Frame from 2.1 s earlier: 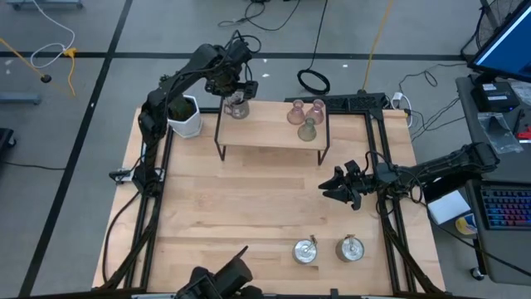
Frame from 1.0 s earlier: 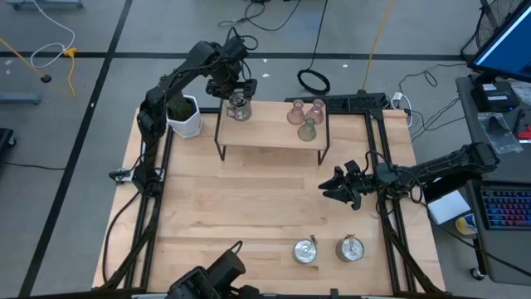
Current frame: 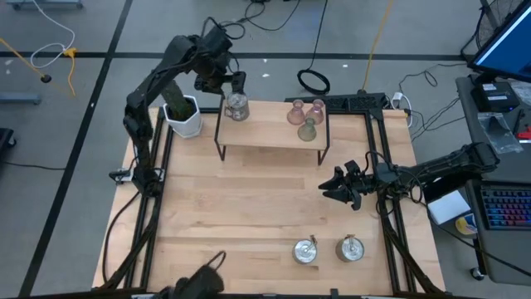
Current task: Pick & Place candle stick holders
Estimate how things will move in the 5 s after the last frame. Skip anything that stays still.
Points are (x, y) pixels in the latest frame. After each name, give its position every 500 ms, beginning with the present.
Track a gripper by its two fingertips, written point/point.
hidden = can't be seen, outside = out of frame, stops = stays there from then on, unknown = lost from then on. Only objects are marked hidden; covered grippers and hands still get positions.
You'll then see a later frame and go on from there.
robot's left gripper: (224, 96)/(243, 95) (233, 117)/(250, 129) (271, 167)/(282, 189) (307, 193)/(317, 215) (290, 201)/(307, 217) (279, 218)/(297, 232) (280, 214)/(295, 232) (258, 204)/(275, 222) (259, 204)/(276, 223) (266, 209)/(280, 228) (267, 214)/(280, 232)
robot's right gripper: (322, 193)/(319, 187) (325, 201)/(321, 195) (329, 207)/(323, 202) (329, 207)/(323, 202) (329, 207)/(323, 202) (328, 208)/(323, 202) (330, 210)/(324, 205) (328, 218)/(323, 210) (325, 233)/(320, 224) (321, 237)/(317, 228) (319, 235)/(316, 227)

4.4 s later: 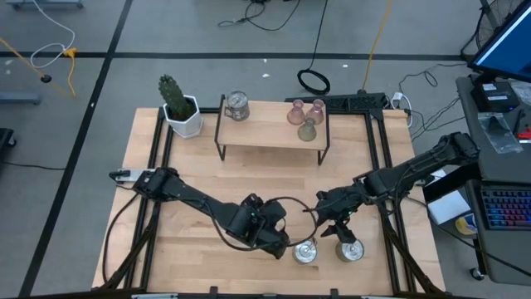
metal candle holder with handle: (304, 251) (304, 251) (304, 251) (304, 251) (304, 251) (304, 251) (304, 253) (304, 252) (302, 245) (300, 238) (295, 232)
robot's left gripper: (268, 208)/(282, 227) (265, 212)/(279, 230) (258, 214)/(270, 231) (256, 220)/(266, 239) (257, 219)/(266, 239) (257, 219)/(266, 238) (261, 220)/(269, 240) (265, 223)/(274, 242) (269, 222)/(277, 242) (271, 217)/(278, 237) (272, 214)/(278, 236)
robot's right gripper: (320, 237)/(316, 228) (319, 235)/(316, 227) (312, 239)/(311, 230) (304, 242)/(303, 233) (305, 240)/(305, 234) (307, 243)/(306, 237) (306, 240)/(306, 238) (304, 235)/(304, 235) (305, 230)/(305, 230) (299, 223)/(299, 223) (291, 215)/(291, 215)

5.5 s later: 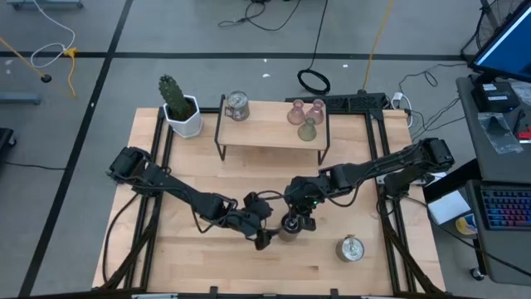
metal candle holder with handle: (290, 227) (290, 227) (289, 224) (289, 224) (287, 223) (284, 222) (284, 222) (283, 221) (279, 215) (270, 199) (269, 157)
robot's left gripper: (273, 212)/(279, 232) (273, 212)/(279, 233) (274, 212)/(280, 233) (281, 212)/(286, 233) (286, 210)/(290, 231) (289, 207)/(293, 228) (288, 208)/(291, 227) (287, 209)/(291, 228) (281, 212)/(287, 229) (270, 194)/(279, 211) (268, 147)/(282, 161)
robot's right gripper: (289, 213)/(289, 213) (289, 214)/(289, 214) (288, 210)/(288, 210) (287, 212)/(287, 212) (284, 211)/(284, 211) (283, 211)/(283, 211) (283, 211)/(283, 211) (283, 210)/(283, 210) (285, 216)/(284, 210) (303, 200)/(303, 193) (314, 191)/(314, 184)

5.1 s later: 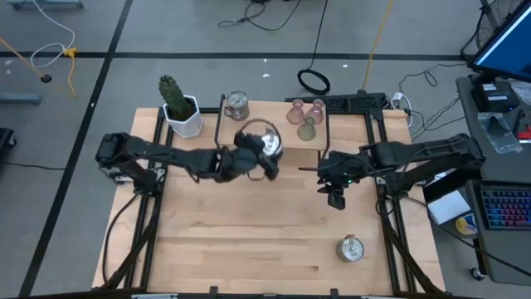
metal candle holder with handle: (269, 147) (261, 108) (265, 110) stops
robot's left gripper: (268, 137)/(283, 151) (258, 102)/(275, 111) (260, 102)/(277, 109) (261, 104)/(278, 110) (258, 104)/(276, 110) (257, 104)/(276, 111) (259, 102)/(278, 109) (263, 96)/(281, 103) (270, 113)/(282, 121) (282, 129)/(288, 132) (283, 126)/(288, 129)
robot's right gripper: (317, 191)/(318, 184) (326, 186)/(327, 179) stops

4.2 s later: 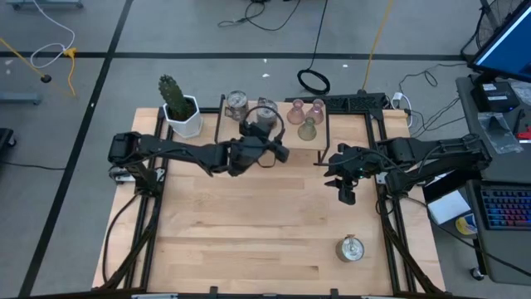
robot's left gripper: (275, 122)/(285, 128) (284, 128)/(288, 131) (283, 125)/(288, 128) (278, 120)/(283, 123) (275, 118)/(280, 120) (272, 117)/(278, 119) (272, 116)/(277, 118) (272, 115)/(277, 116) (268, 104)/(274, 107) (233, 71)/(240, 73) (234, 62)/(239, 63)

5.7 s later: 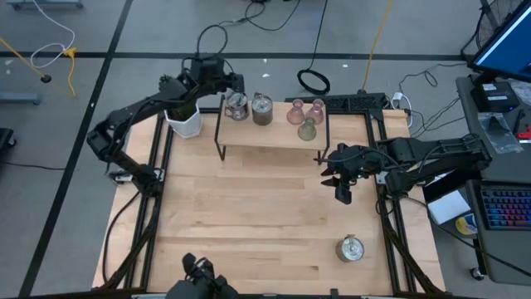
robot's left gripper: (237, 76)/(241, 77) (236, 84)/(241, 85) (236, 87)/(240, 88) (237, 89)/(242, 90) (238, 90)/(242, 91) (238, 93)/(242, 93) (230, 71)/(235, 72) (247, 100)/(250, 104) (256, 155)/(259, 160) (277, 185)/(279, 190) (282, 192)/(285, 197)
robot's right gripper: (321, 183)/(322, 176) (321, 183)/(322, 176) (321, 183)/(322, 176) (321, 183)/(322, 176) (321, 183)/(322, 176) (321, 183)/(322, 176) (321, 183)/(322, 176) (333, 193)/(334, 186) (360, 212)/(359, 206) (371, 220)/(372, 214) (371, 234)/(373, 228)

